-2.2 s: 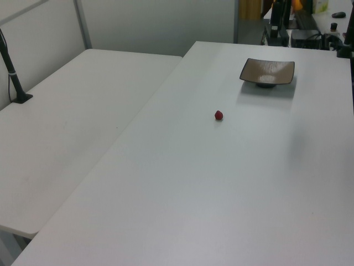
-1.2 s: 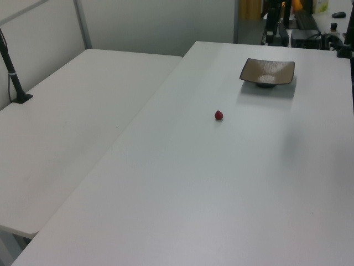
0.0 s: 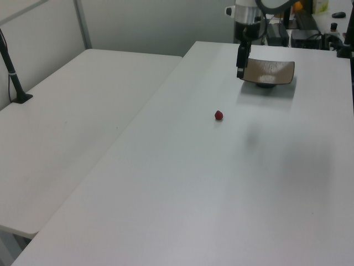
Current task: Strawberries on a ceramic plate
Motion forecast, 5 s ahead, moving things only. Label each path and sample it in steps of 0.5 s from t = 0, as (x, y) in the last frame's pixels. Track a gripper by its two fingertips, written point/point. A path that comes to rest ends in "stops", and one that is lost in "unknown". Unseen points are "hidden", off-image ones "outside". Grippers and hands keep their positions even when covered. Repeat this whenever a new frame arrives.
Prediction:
red strawberry: (219, 115) (219, 115) (219, 115) (219, 115) (219, 115) (219, 115) (219, 115) (219, 115) (220, 108) (228, 89) (245, 67)
gripper: (244, 68)/(240, 77) (234, 76)/(230, 86) (229, 85)/(224, 97) (226, 94)/(221, 107) (223, 101)/(219, 114) (222, 104)/(218, 117) (221, 108)/(218, 119) (220, 115)/(219, 120) (219, 113)/(218, 117) (229, 88)/(228, 92) (248, 65)/(247, 69)

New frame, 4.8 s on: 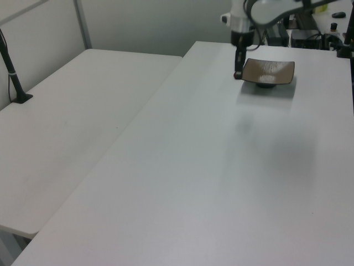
red strawberry: (237, 75) (254, 57) (265, 51) (266, 53) (263, 62) (261, 72) (262, 76) stops
gripper: (240, 74)/(239, 78) (258, 55)/(258, 59) (266, 51)/(267, 54) (268, 53)/(269, 56) (264, 63)/(264, 66) (262, 73)/(263, 76) (263, 72)/(263, 79) (264, 57)/(265, 68) (276, 30)/(275, 39) (282, 22)/(277, 30) (274, 30)/(269, 39)

